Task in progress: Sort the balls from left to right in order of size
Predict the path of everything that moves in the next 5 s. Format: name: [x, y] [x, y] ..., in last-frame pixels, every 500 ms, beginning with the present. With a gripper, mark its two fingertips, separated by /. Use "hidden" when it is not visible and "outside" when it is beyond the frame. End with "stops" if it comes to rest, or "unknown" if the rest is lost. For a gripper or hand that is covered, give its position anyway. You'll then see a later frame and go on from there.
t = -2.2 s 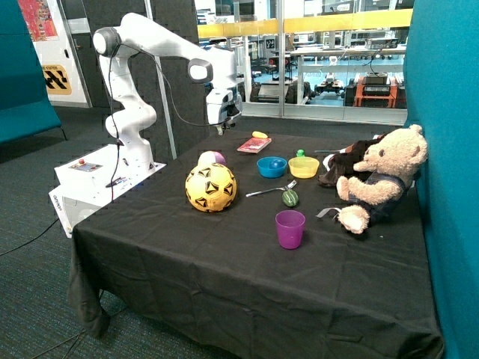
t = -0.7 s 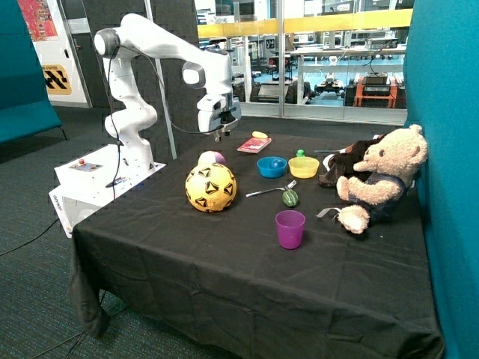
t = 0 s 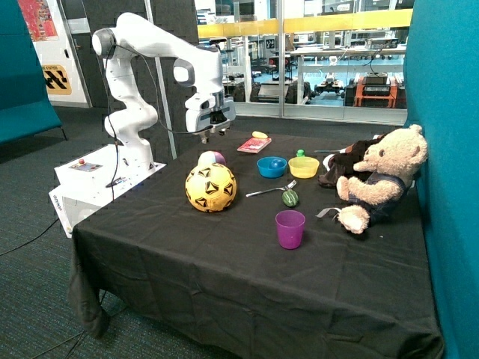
gripper: [207, 142]/[221, 136] [195, 145]/[213, 138] [189, 149]/[208, 142] [190, 156]/[209, 149] [189, 162]/[209, 155] [191, 166]/[210, 158] [194, 168]/[213, 160] [196, 170]/[214, 162] [197, 171]/[215, 163] [198, 173]/[215, 164] [199, 175]/[216, 167]

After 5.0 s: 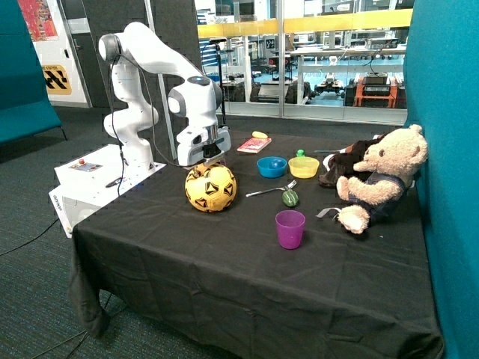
yellow soccer ball: [211, 188] [211, 186] [212, 185] [215, 179] [212, 178] [216, 171] [223, 163] [230, 154] [240, 147] [246, 141] [248, 135]
gripper: [199, 175]/[216, 167] [207, 172]/[211, 170] [208, 171]/[212, 169] [208, 166]/[212, 164] [210, 160]/[211, 159] [214, 154]/[215, 154] [220, 146]/[220, 146] [229, 138]/[229, 138] [238, 132]/[239, 131] [245, 126]/[245, 126] [247, 121]/[247, 120]

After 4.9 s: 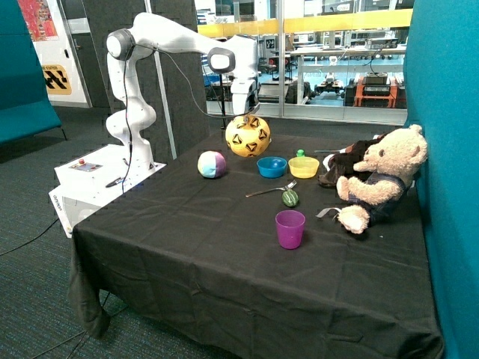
yellow soccer ball: [248, 136] [246, 131] [243, 130] [237, 132] [234, 135] [230, 138] [227, 141] [227, 143] stops
gripper: [247, 122]/[247, 121] [246, 118]/[246, 117] [242, 117]/[242, 117] [236, 120]/[236, 120] [231, 123]/[231, 123] [228, 126]/[228, 126] [226, 130]/[226, 130] stops

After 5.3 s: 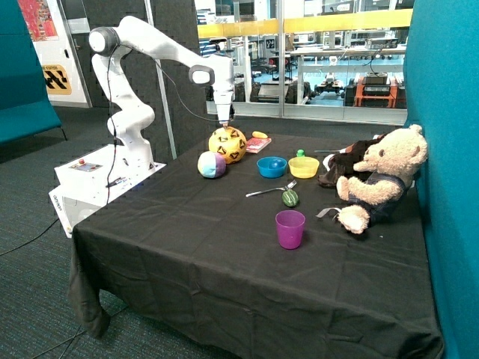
gripper: [227, 129]/[227, 128] [227, 126]/[227, 124] [230, 127]/[232, 121] [236, 128]/[240, 122] [238, 131]/[244, 125] [244, 131]/[248, 128] [249, 135]/[252, 132] [251, 141]/[256, 136] [254, 144]/[260, 138] [259, 147]/[265, 141] [263, 149]/[267, 144]

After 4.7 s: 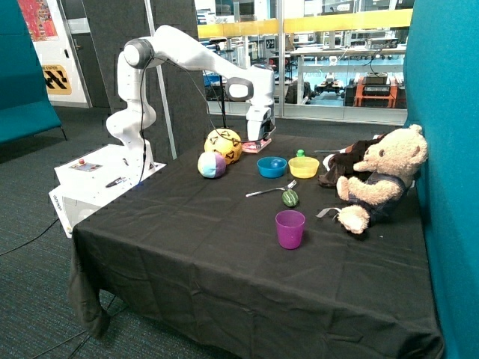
gripper: [260, 148]/[266, 142] [263, 150]/[268, 145] [263, 154]/[268, 149] [266, 156]/[270, 151] [268, 157]/[273, 151] [270, 159]/[275, 153] [272, 161]/[276, 155] [274, 162]/[278, 156] [274, 162]/[278, 156] [272, 163]/[276, 157] [271, 165]/[275, 159]

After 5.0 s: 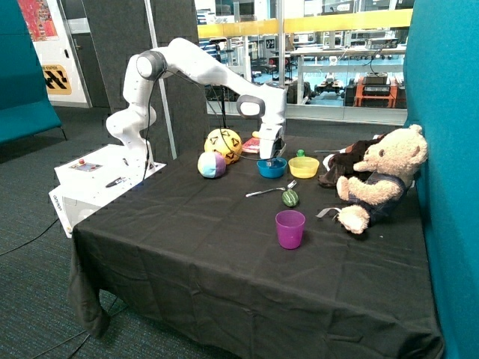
small blue ball: [276, 166] [276, 166] [276, 166] [276, 166] [276, 166] [276, 166] [277, 165] [274, 160] [268, 151] [260, 144] [252, 140]
gripper: [271, 165]/[275, 159] [271, 165]/[276, 159] [273, 166]/[277, 160] [273, 168]/[278, 161] [275, 168]/[278, 163] [276, 167]/[278, 164] [277, 165]/[278, 163] [273, 158]/[274, 157] [267, 148]/[268, 147] [259, 141]/[260, 140] [247, 138]/[248, 137]

